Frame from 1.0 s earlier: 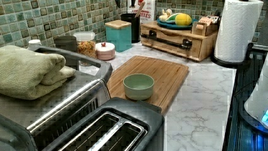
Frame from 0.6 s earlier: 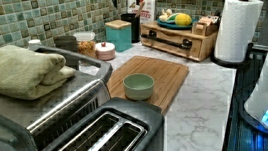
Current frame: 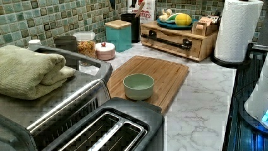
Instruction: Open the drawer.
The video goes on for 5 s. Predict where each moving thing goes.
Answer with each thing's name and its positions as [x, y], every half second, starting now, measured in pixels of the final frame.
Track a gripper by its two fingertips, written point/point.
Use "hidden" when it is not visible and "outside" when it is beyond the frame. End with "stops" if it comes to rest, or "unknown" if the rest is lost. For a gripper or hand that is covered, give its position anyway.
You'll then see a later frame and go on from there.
wooden drawer with black handle: [175, 39] [175, 39] [175, 39] [175, 39] [175, 39] [175, 39] [175, 39] [175, 39] [175, 39] [173, 41] [166, 44]
black robot gripper: [113, 10]/[129, 8] [123, 14]/[136, 14] [137, 18]/[153, 16] [148, 28]/[161, 24] [150, 38]/[162, 33] [152, 48]/[163, 42] [152, 51]/[163, 44] [152, 52]/[163, 45] [152, 53]/[163, 46] [148, 54]/[160, 47] [137, 58]/[151, 51]

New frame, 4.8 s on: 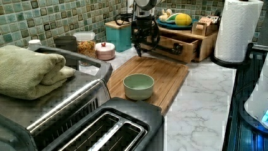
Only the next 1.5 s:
wooden drawer with black handle: [168, 43] [164, 46] [160, 48] [157, 50]
black robot gripper: [140, 57]/[153, 50] [133, 59]/[147, 53] [126, 62]/[140, 56] [120, 64]/[135, 59]

